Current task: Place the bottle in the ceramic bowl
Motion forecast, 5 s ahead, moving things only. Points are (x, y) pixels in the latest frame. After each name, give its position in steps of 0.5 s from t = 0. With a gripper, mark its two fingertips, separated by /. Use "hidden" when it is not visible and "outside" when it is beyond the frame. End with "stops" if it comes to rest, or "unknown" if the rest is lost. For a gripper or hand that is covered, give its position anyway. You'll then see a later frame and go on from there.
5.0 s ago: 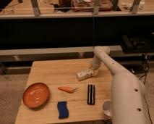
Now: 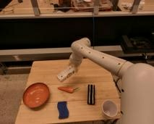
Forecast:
white plastic bottle: (67, 74) (64, 75) (62, 77) (59, 79) (56, 81) (54, 82) (51, 84) (49, 86) (46, 87) (43, 89) (41, 91)
robot's right gripper: (72, 68)/(71, 68) (66, 70)/(65, 70) (59, 73)/(58, 73) (53, 76)/(52, 76) (49, 79)/(48, 79) (46, 80)/(45, 80) (45, 80)/(44, 80) (47, 81)/(42, 80) stops

